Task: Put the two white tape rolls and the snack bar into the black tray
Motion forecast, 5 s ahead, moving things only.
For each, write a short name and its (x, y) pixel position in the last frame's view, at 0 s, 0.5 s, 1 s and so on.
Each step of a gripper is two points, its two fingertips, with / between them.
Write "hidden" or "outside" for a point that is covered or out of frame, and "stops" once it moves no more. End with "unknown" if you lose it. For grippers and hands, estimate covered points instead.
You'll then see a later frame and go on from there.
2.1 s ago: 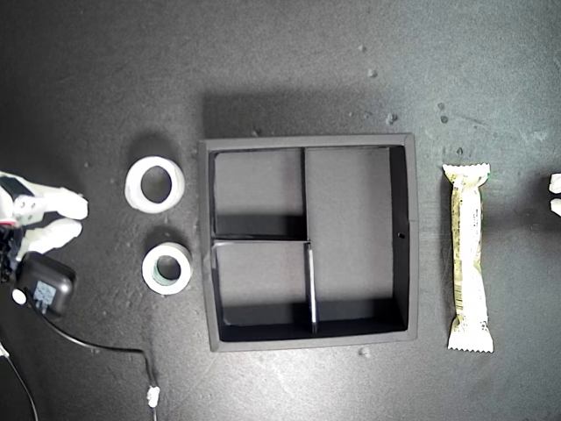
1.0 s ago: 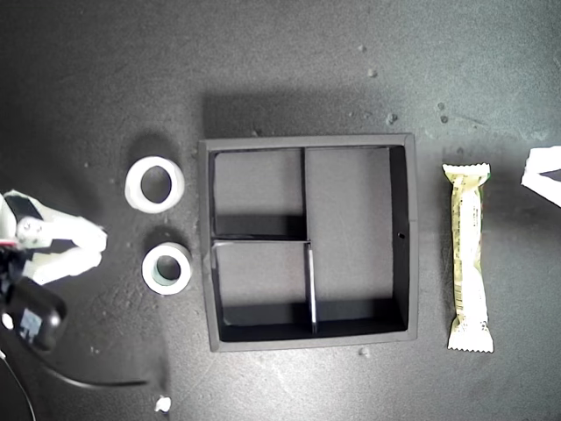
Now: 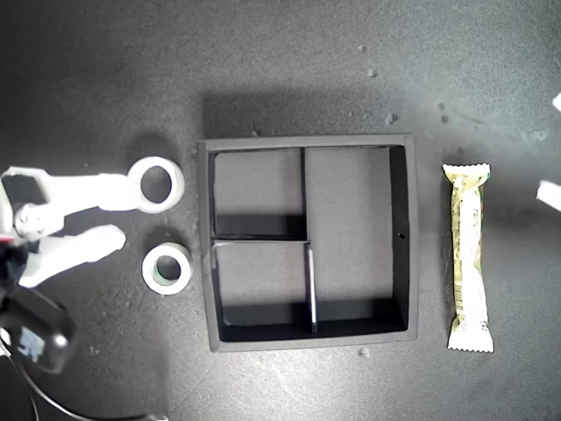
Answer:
large white tape roll: (155, 184) (155, 184) (155, 184) (155, 184) (155, 184) (155, 184) (155, 178) (150, 174) (142, 172) (168, 196) (201, 203)
yellow-green wrapped snack bar: (468, 258) (468, 258) (468, 258) (468, 258) (468, 258) (468, 258) (470, 256) (474, 260) (479, 267) (421, 322) (393, 321)
robot's left gripper: (127, 230)/(135, 207) (121, 223)/(138, 197) (121, 216)/(136, 188) (118, 212)/(133, 184) (113, 218)/(130, 190) (125, 226)/(143, 198) (133, 205)/(143, 185) (142, 193)/(144, 190) (139, 197)/(141, 194) (151, 218)/(153, 215) (235, 218)/(237, 216)
robot's right gripper: (538, 194)/(543, 137) (503, 306)/(494, 253) (548, 302)/(536, 263) outside (518, 293)/(494, 278) (506, 288)/(485, 281) (487, 276)/(473, 269) (475, 254)/(456, 244) (476, 263)/(472, 261) (429, 331)/(424, 330) (355, 344)/(351, 343)

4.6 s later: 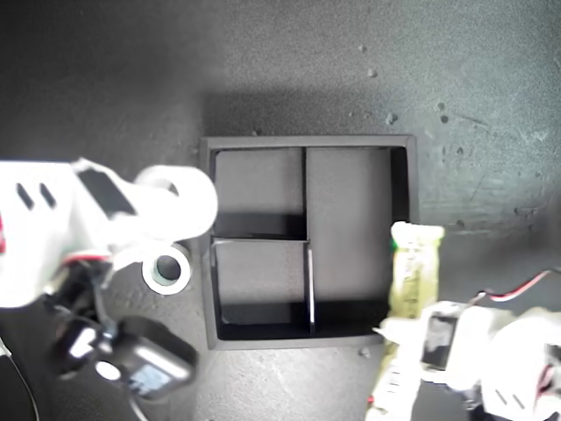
large white tape roll: (175, 203) (207, 203) (238, 204) (270, 204) stops
small white tape roll: (167, 268) hidden hidden hidden (167, 268) (167, 268) (164, 266) (151, 256) (163, 268) (230, 283) (271, 297)
yellow-green wrapped snack bar: (406, 336) (389, 318) (373, 300) (356, 282) (359, 251) stops
robot's left gripper: (173, 224)/(175, 221) (240, 218)/(242, 215) (256, 222)/(258, 219) (220, 223)/(248, 183) (113, 267)/(124, 245) (145, 322)/(154, 307) (151, 302)/(162, 286) (150, 284)/(159, 267) (138, 273)/(139, 270) (232, 305)/(234, 303) (257, 314)/(259, 312)
robot's right gripper: (398, 337)/(394, 335) (356, 344)/(352, 343) (352, 345)/(348, 344) (391, 331)/(359, 320) (474, 280)/(462, 266) (550, 251)/(545, 226) (514, 291)/(507, 274) (520, 282)/(514, 264) outside (531, 243)/(531, 242) (519, 254)/(519, 253)

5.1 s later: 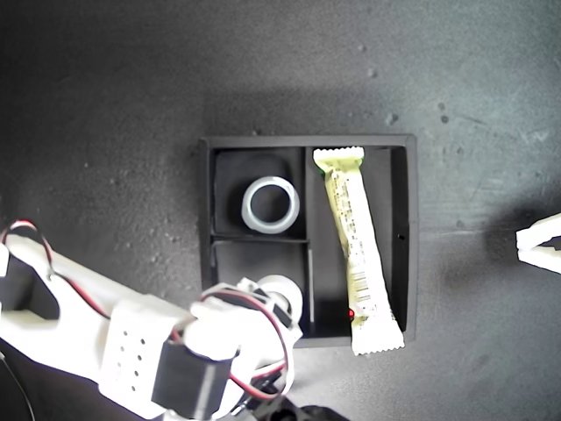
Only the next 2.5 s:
small white tape roll: (277, 300) (270, 274) (274, 274) stops
robot's left gripper: (257, 316)/(259, 314) (233, 305)/(253, 280) (109, 249)/(113, 240) (62, 222)/(62, 221) (69, 213)/(69, 213) (68, 218)/(68, 216)
robot's right gripper: (519, 254)/(519, 253) (520, 259)/(520, 258) (527, 235)/(527, 235) (526, 216)/(526, 216) (552, 204)/(552, 204) (553, 204)/(553, 203)

